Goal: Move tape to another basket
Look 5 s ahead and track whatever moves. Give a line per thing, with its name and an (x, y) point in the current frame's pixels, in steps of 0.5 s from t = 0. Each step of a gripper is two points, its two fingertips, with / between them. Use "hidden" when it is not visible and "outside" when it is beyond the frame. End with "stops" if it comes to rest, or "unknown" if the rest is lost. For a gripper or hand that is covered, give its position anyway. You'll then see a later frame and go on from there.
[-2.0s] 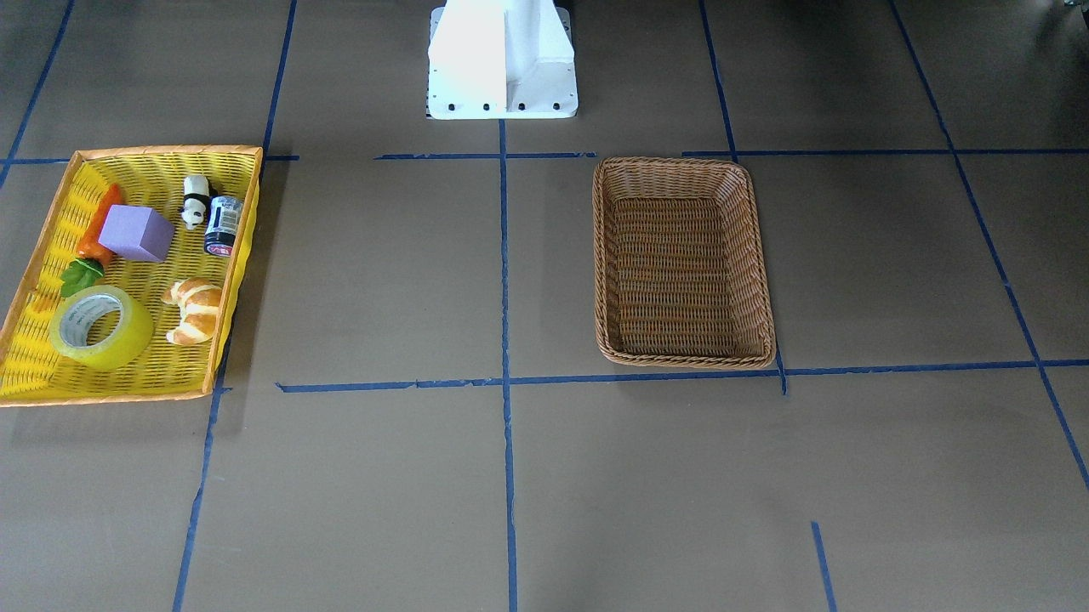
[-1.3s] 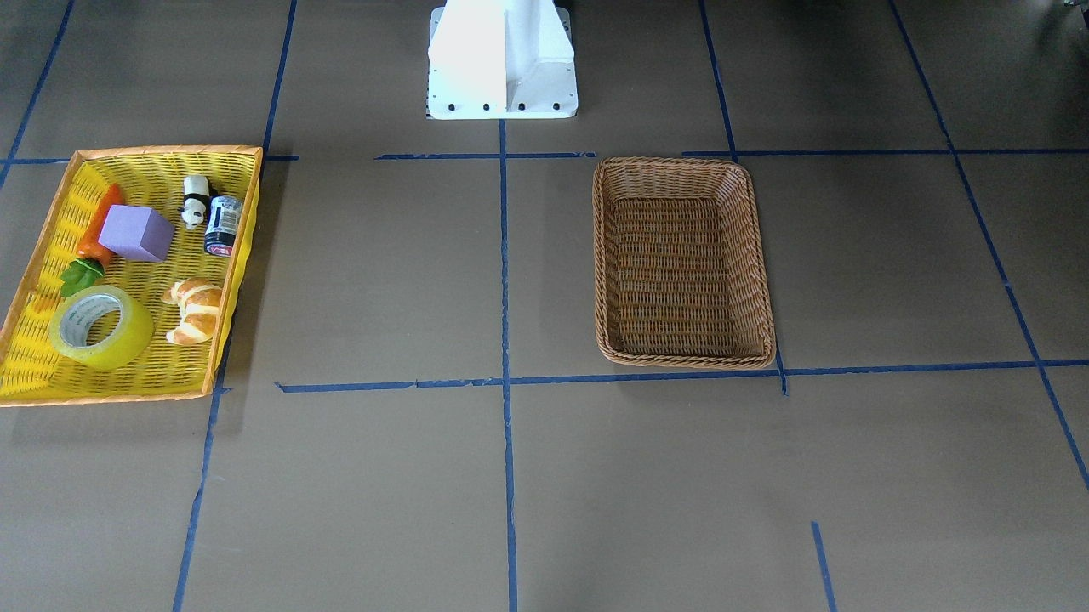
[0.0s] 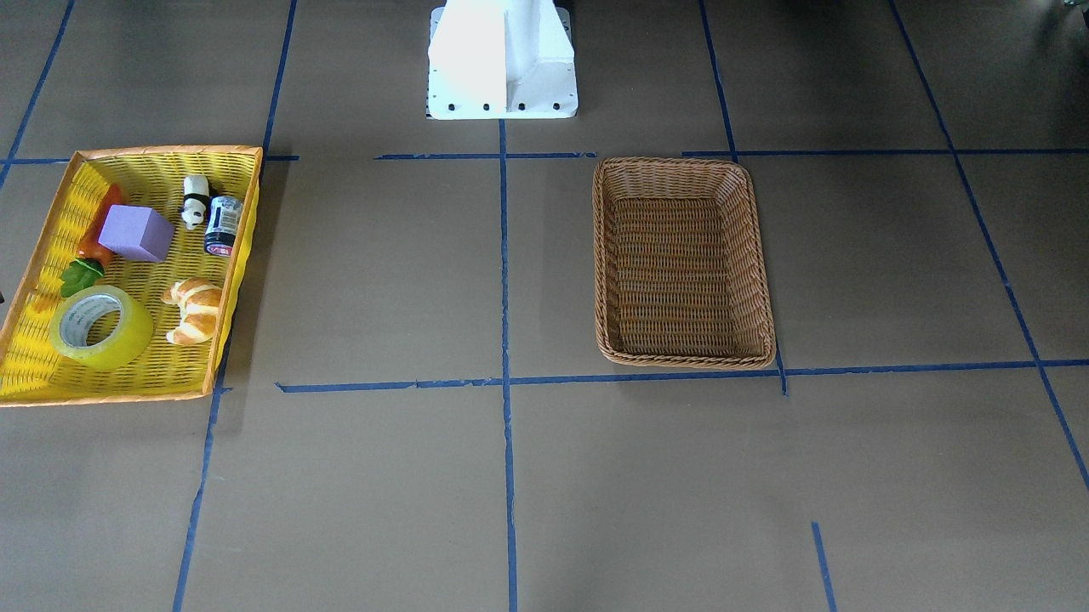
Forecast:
yellow tape roll: (102, 326) (102, 326) (102, 326) (98, 328) (92, 329) (86, 331) (112, 323) (159, 309) (205, 296) (245, 250) (283, 192)
robot's left gripper: outside outside outside outside outside outside outside outside outside/(1025, 205) (936, 221)/(886, 194) (798, 187)/(760, 149)
robot's right gripper: (10, 314)/outside (72, 325)/(2, 365) (92, 325)/(26, 362) (102, 325)/(42, 360) (93, 340)/(77, 349) (77, 347)/(64, 355) (74, 356)/(60, 361) (124, 353)/(112, 357) (195, 322)/(186, 326) (246, 275)/(240, 282) (288, 223)/(285, 232)

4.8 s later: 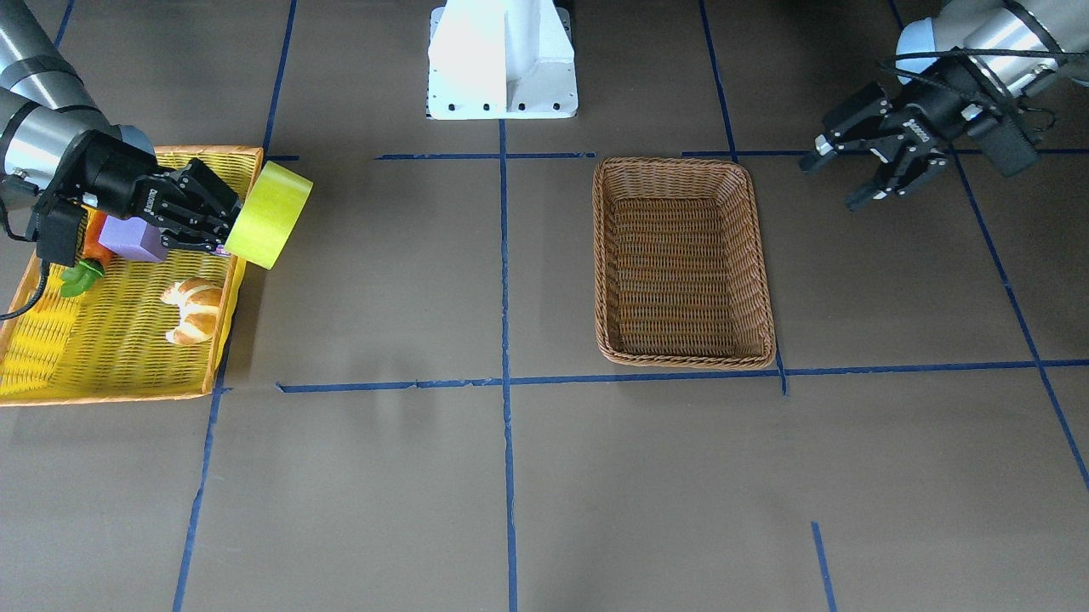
yellow tape roll: (269, 214) (309, 150) (348, 85) (377, 52) (401, 31) (426, 10) (436, 2) stops
robot's left gripper: (845, 205)/(803, 171) (719, 136)/(686, 89) (592, 44)/outside outside outside outside outside outside outside outside outside
robot's right gripper: (273, 241)/(268, 249) (318, 186)/(316, 197) (372, 107)/(372, 120) (419, 35)/(420, 49) (441, 9)/(443, 23) outside/(456, 13) stops

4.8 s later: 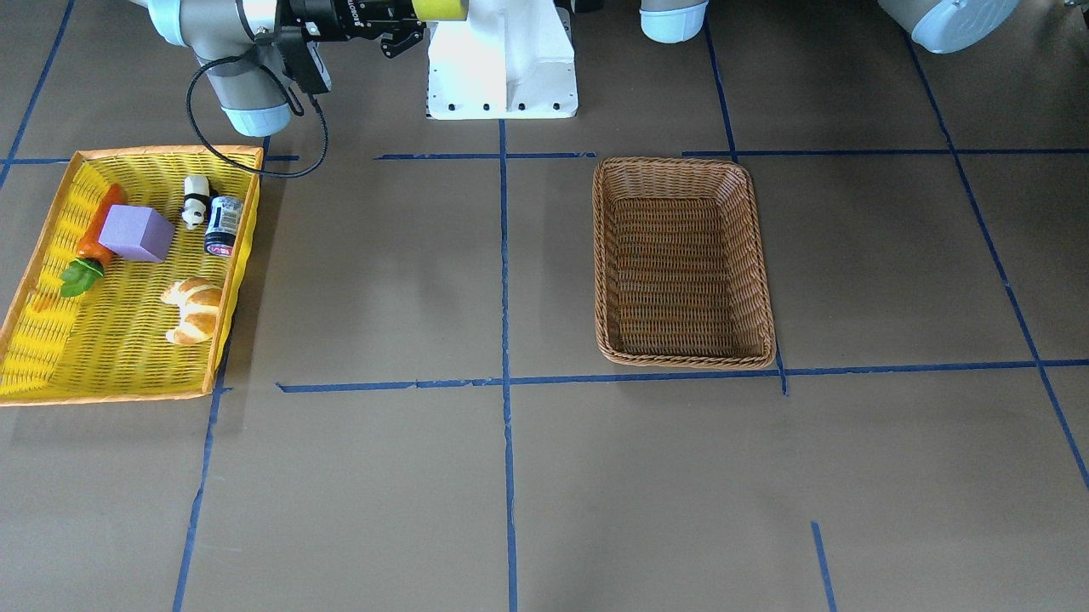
yellow tape roll: (439, 2) (439, 2) (439, 2) (463, 12) (486, 22) (512, 44) (549, 117) (580, 165) (645, 208) (693, 248) (681, 269)
robot's left gripper: outside outside outside outside outside (494, 33)/(489, 20) (524, 121)/(515, 113) (593, 200)/(581, 196) (656, 241)/(644, 240) (665, 256)/(653, 256) (685, 250)/(644, 246)
robot's right gripper: outside/(461, 10) outside/(462, 11) outside/(457, 32) outside/(450, 36) outside/(432, 52) (408, 48)/(395, 106) (356, 128)/(321, 161) (316, 206)/(265, 223) (250, 251)/(184, 264) (146, 232)/(68, 253) (130, 225)/(52, 247)

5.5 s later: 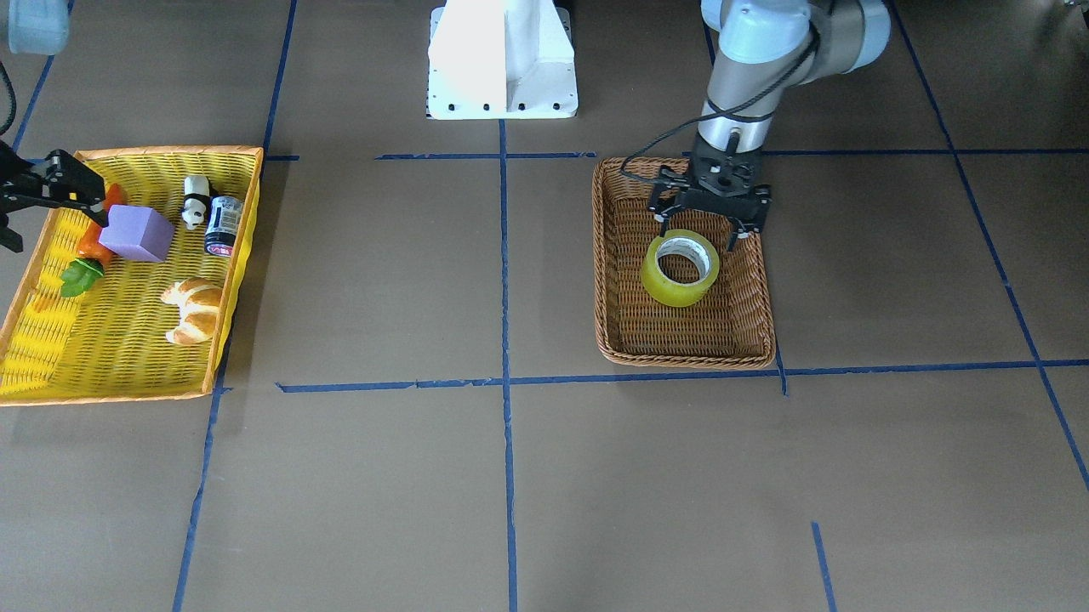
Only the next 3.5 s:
robot's left gripper: (785, 254)/(723, 236) (1013, 262)/(942, 236) outside outside stops
robot's right gripper: (49, 215)/outside outside outside outside stops

